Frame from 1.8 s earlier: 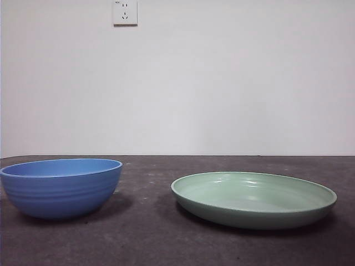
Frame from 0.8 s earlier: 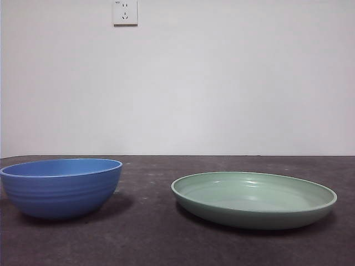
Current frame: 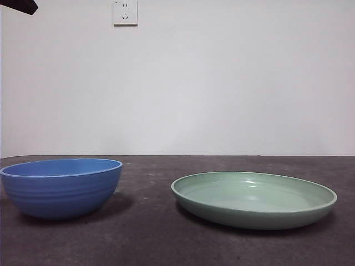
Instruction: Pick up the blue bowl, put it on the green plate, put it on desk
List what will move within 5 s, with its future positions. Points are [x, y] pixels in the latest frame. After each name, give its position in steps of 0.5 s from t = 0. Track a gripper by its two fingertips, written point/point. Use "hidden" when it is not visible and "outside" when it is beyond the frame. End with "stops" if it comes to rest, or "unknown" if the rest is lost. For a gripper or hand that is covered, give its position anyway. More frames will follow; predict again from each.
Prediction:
blue bowl: [61, 188] [61, 188] [61, 188] [61, 188] [61, 188] [72, 169] [86, 144] [193, 120] [245, 150] [251, 173] [254, 182]
left gripper: [32, 14]/[37, 8] [25, 24]/[43, 4] [10, 46]/[47, 14] [0, 100]/[45, 71] [4, 177]/[58, 149] [20, 174]/[56, 156] [40, 145]/[48, 141] [146, 123]/[152, 120] [197, 148]/[203, 146] [202, 166]/[208, 164] [196, 175]/[223, 169]

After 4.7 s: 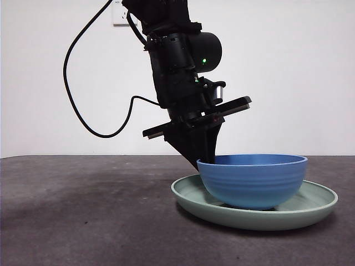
left gripper: [203, 175]/[210, 173] [189, 173]/[234, 164] [171, 90]/[223, 68] outside outside outside outside outside outside outside outside
right gripper: outside outside outside outside outside [351, 4]/[354, 17] [331, 122]/[354, 134] [316, 181]/[351, 190] [307, 183]/[326, 189] [305, 188]/[316, 190] [302, 194]/[310, 191]

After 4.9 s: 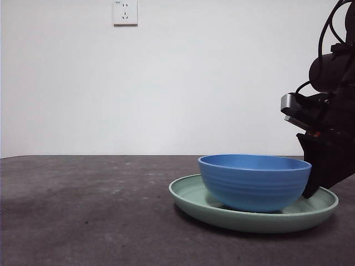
blue bowl: [255, 183] [226, 157] [160, 157] [154, 178] [154, 184] stops
green plate: [254, 203] [225, 178] [154, 180] [148, 200] [148, 205] stops
right gripper: [306, 198]/[313, 196] [277, 164]/[284, 162] [217, 170]/[225, 168] [208, 184]/[231, 192] [231, 101]/[278, 116] outside outside outside outside outside outside

